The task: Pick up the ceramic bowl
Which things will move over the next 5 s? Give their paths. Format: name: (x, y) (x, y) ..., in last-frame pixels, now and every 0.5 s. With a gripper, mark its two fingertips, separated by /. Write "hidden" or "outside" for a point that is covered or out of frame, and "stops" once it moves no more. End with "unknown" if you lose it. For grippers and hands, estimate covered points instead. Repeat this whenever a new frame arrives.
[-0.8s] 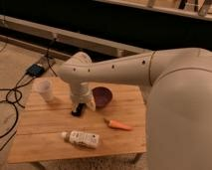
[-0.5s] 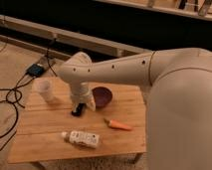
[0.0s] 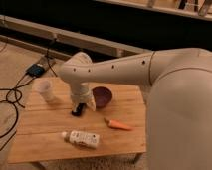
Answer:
robot's right gripper: (75, 113)/(96, 110) (75, 113)/(96, 110) (75, 113)/(96, 110) (75, 113)/(96, 110) (79, 113)/(99, 109) (86, 112)/(102, 105) (89, 109)/(103, 100) (88, 110)/(102, 100) (89, 111)/(102, 101) (90, 113)/(102, 103) (92, 112)/(99, 106)

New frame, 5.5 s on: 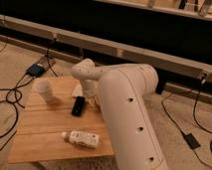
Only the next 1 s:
dark purple ceramic bowl: (104, 99) (105, 96) (105, 93)
robot's right gripper: (95, 107)/(96, 106) (95, 101)/(96, 100) (93, 96)/(94, 96)

